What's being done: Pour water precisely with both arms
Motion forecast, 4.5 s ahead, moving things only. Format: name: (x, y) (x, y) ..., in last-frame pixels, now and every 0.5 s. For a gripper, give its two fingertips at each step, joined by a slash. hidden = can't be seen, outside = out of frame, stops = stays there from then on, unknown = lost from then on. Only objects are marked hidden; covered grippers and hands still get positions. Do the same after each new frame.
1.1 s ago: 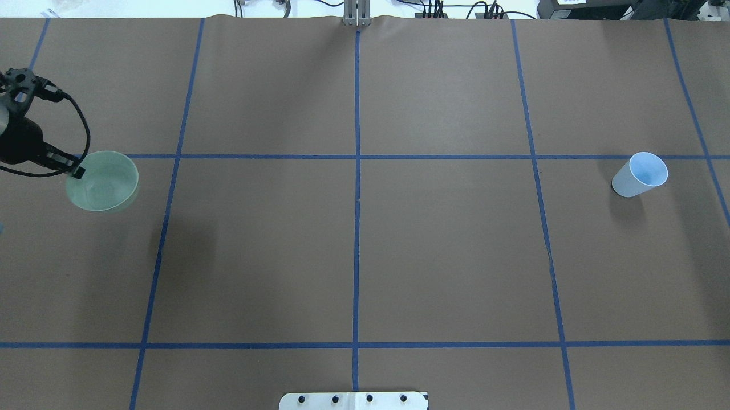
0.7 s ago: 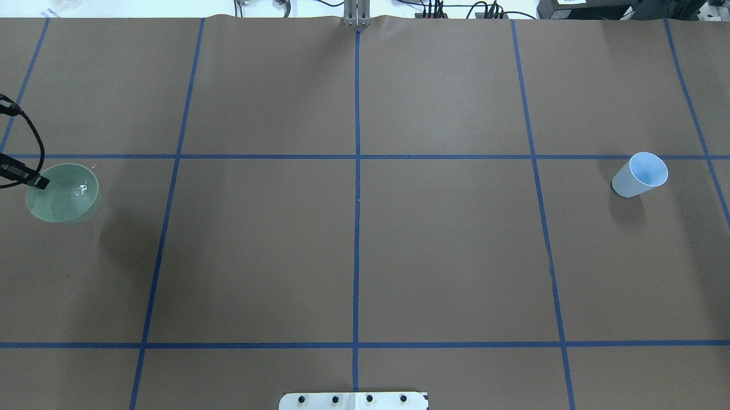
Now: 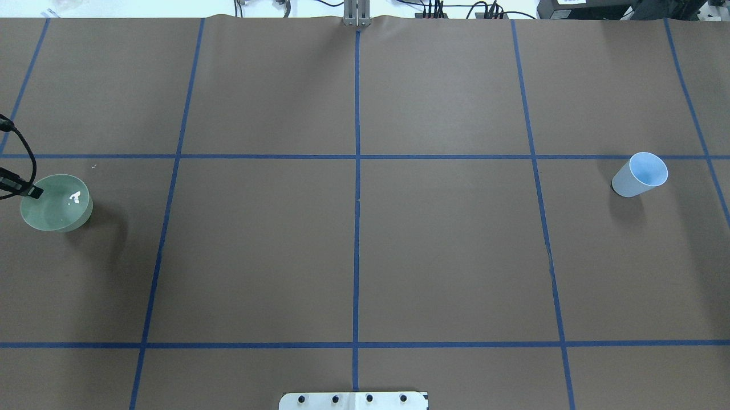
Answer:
robot's left gripper: (37, 194)/(37, 194) (36, 195)/(37, 196) (19, 180)/(45, 193) outside/(11, 169) outside outside outside outside stops

